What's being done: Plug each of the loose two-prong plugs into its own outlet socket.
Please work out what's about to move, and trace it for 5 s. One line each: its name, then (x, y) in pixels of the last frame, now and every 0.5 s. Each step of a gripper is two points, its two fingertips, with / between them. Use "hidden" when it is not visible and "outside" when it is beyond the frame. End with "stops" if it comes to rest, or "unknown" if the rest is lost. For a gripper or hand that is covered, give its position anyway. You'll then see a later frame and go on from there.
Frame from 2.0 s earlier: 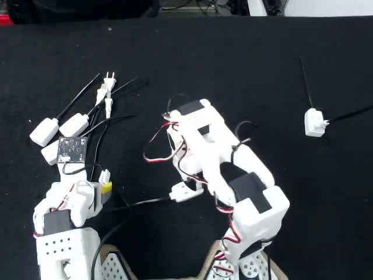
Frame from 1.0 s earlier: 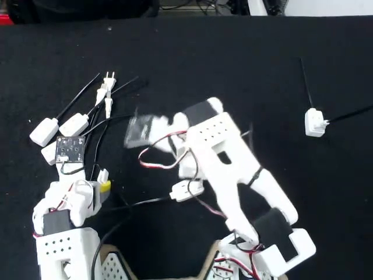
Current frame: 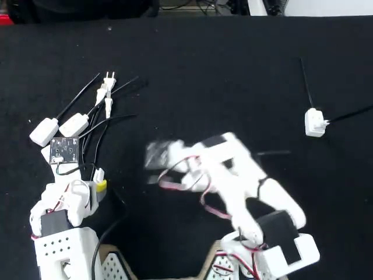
white outlet socket with black cord: (196, 180) (259, 136) (287, 119) (292, 118) stops
white outlet socket with inserted plug: (315, 123) hidden hidden (323, 123) (330, 123) (333, 124) stops
left gripper: (73, 177)/(87, 176) (73, 177)/(87, 176) (73, 177)/(87, 176) (73, 177)/(87, 176) (73, 177)/(87, 176) (74, 177)/(87, 176) (74, 177)/(87, 176) (74, 177)/(87, 176) (64, 159)/(79, 158) (45, 133)/(65, 130) (46, 145)/(62, 144)
right gripper: (197, 187)/(196, 171) (254, 140)/(266, 135) (280, 119)/(295, 121) (284, 117)/(301, 121) (290, 109)/(315, 114) (264, 113)/(291, 114) (215, 144)/(239, 136) (195, 168)/(212, 159) (187, 176)/(202, 166) stops

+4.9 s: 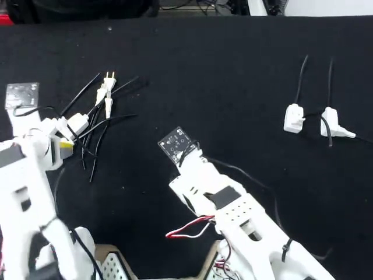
white outlet socket with black cord: hidden hidden hidden hidden (57, 151) (57, 151) (58, 150) (57, 146) (108, 162) (132, 157) (133, 157)
left gripper: (44, 141)/(61, 139) (50, 150)/(67, 152) (56, 147)/(72, 153) (63, 148)/(80, 159) (57, 144)/(73, 157) (52, 143)/(66, 157) (54, 143)/(65, 157) (52, 138)/(63, 153) (103, 153)/(114, 168) (125, 147)/(143, 156) (99, 142)/(111, 145)
right gripper: (187, 176)/(202, 166) (187, 176)/(202, 166) (187, 176)/(202, 166) (187, 176)/(201, 167) (186, 176)/(201, 167) (186, 176)/(201, 167) (186, 176)/(201, 167) (188, 175)/(203, 166) (230, 157)/(247, 155) stops

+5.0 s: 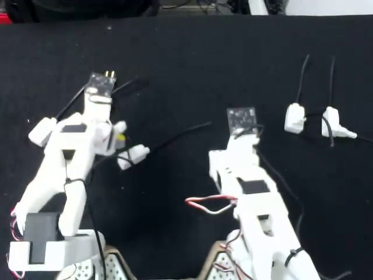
white outlet socket with black cord: (133, 157) (147, 176) (168, 187) (167, 187) (167, 187) (168, 180) (176, 179) (191, 183) stops
left gripper: (99, 142)/(111, 145) (110, 155)/(121, 159) (140, 178)/(150, 184) (151, 152)/(163, 157) (163, 153)/(173, 159) (118, 147)/(136, 152) (118, 156)/(135, 163) (144, 166)/(156, 171) (131, 149)/(145, 152) (117, 135)/(131, 138) (102, 122)/(118, 124)
right gripper: (230, 157)/(247, 155) (230, 157)/(247, 155) (235, 156)/(252, 155) (243, 155)/(259, 156) stops

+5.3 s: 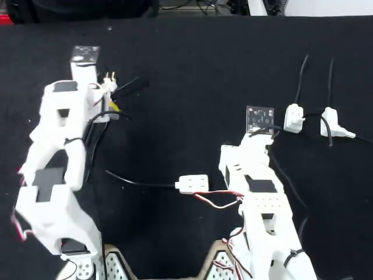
white two-prong plug with black cord: hidden hidden (124, 118) (162, 144) (193, 164) hidden hidden (188, 166) (179, 152) hidden hidden
left gripper: (93, 114)/(110, 116) (99, 110)/(112, 111) (117, 114)/(128, 117) (153, 132)/(166, 139) (176, 147)/(191, 156) (147, 146)/(167, 152) (118, 146)/(144, 149) (100, 146)/(129, 146) stops
right gripper: (242, 155)/(258, 156) (242, 155)/(258, 156) (246, 157)/(262, 158) (257, 161)/(272, 163) (260, 164)/(275, 167) (234, 166)/(250, 166) (208, 167)/(225, 165) (189, 167)/(204, 164) (177, 152)/(187, 149) (196, 138)/(204, 132) (227, 151)/(234, 144)

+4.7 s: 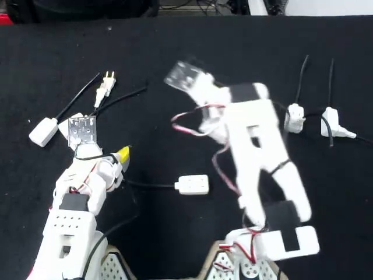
left gripper: (99, 146)/(129, 146) (99, 146)/(129, 146) (99, 145)/(129, 144) (101, 145)/(129, 143) (108, 144)/(136, 141) (116, 142)/(143, 140) (115, 142)/(141, 145) (115, 142)/(140, 149) (113, 142)/(136, 152) (103, 143)/(123, 147) (79, 145)/(104, 135)
right gripper: (213, 135)/(219, 127) (235, 156)/(242, 149) (237, 157)/(244, 149) (196, 168)/(203, 160) (172, 176)/(178, 167) (156, 180)/(161, 171) (154, 177)/(159, 168) (152, 174)/(157, 166) (151, 172)/(155, 163) (160, 170)/(165, 162) (193, 166)/(201, 161)

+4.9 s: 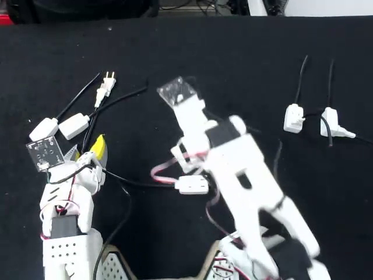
white two-prong plug with black cord: (198, 170) (198, 167) (202, 172) (206, 179) (209, 184) (208, 183) (206, 183) (205, 182) (203, 179) hidden hidden
left gripper: (77, 145)/(103, 135) (86, 144)/(112, 136) (90, 143)/(115, 136) (90, 143)/(115, 136) (90, 143)/(115, 136) (90, 143)/(115, 136) (90, 143)/(115, 136) (90, 143)/(115, 136) (90, 143)/(115, 136) (87, 144)/(113, 136) (85, 144)/(110, 136)
right gripper: (192, 166)/(201, 162) (194, 165)/(202, 161) (198, 170)/(206, 167) (202, 177)/(210, 173) (205, 180)/(213, 177) (204, 180)/(212, 176) (203, 179)/(211, 176) (201, 178)/(210, 175) (199, 176)/(207, 173) (196, 174)/(202, 167) (192, 172)/(197, 162)

